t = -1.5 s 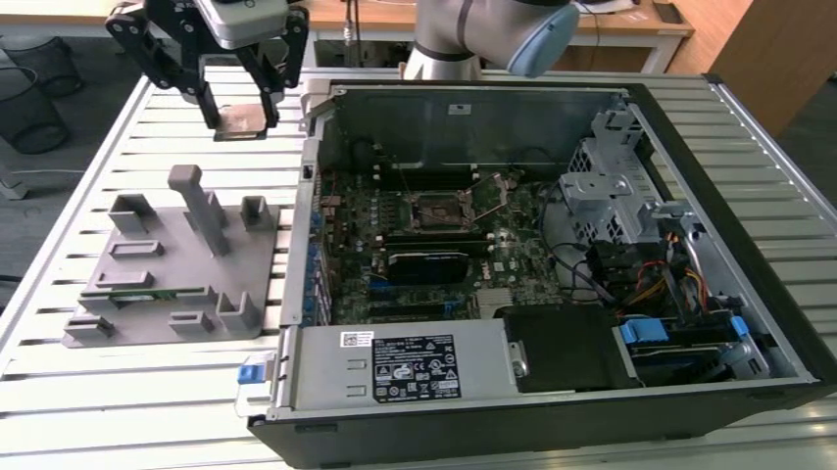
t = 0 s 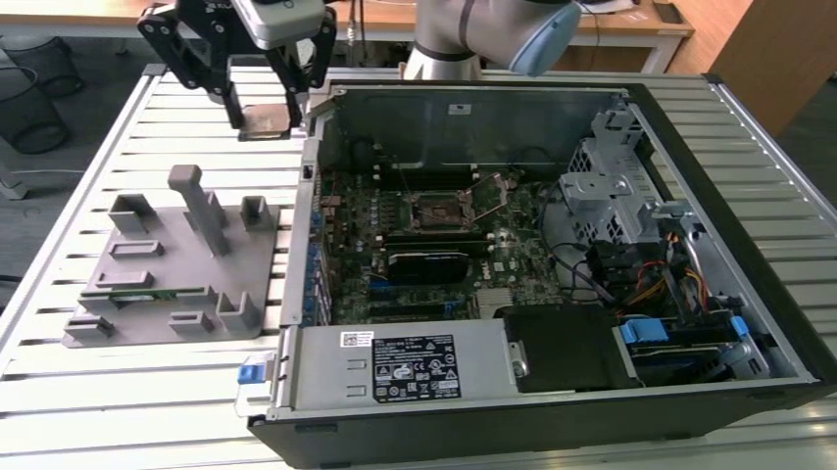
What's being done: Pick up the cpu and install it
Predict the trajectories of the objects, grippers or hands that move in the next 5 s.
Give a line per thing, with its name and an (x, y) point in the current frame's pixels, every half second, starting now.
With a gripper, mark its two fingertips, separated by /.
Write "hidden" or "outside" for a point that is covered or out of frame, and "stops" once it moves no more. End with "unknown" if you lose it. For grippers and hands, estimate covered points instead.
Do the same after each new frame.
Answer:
square silver CPU: (264, 121) (273, 121) (281, 121) (290, 121) (299, 120) (308, 120) (317, 120) (326, 120) (335, 120) (343, 120) (352, 120)
gripper: (296, 131)/(246, 132) (303, 131)/(254, 132) (311, 130)/(262, 131) (318, 130)/(270, 131) (327, 130)/(279, 131) (336, 130)/(288, 131) (345, 130)/(297, 131) (354, 130)/(306, 131) (362, 130)/(314, 131) (370, 130)/(323, 131) (378, 130)/(331, 131)

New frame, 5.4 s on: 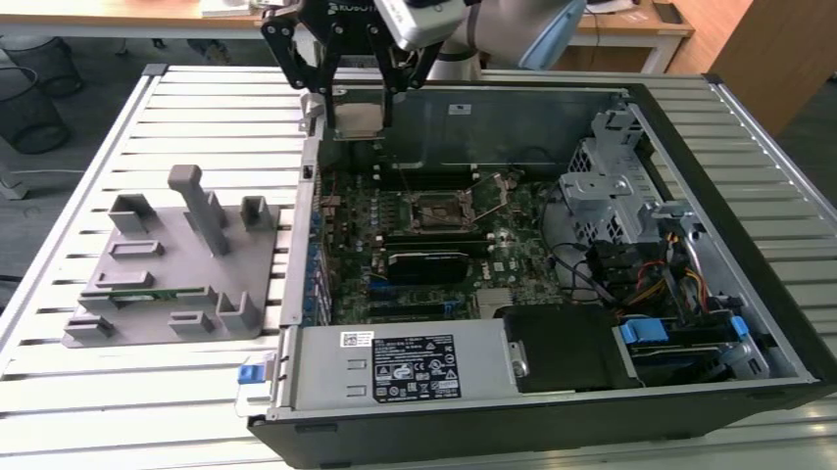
square silver CPU: (358, 120) (369, 120) (378, 118) (384, 114) (391, 110) (401, 106) (417, 103) (432, 101) (445, 99) (454, 98) (461, 97)
gripper: (385, 130)/(338, 130) (396, 129)/(349, 130) (404, 129)/(358, 130) (407, 124)/(361, 125) (413, 118)/(368, 119) (426, 116)/(382, 116) (440, 113)/(397, 114) (453, 110)/(411, 110) (465, 107)/(423, 108) (478, 106)/(436, 106) (480, 106)/(439, 106)

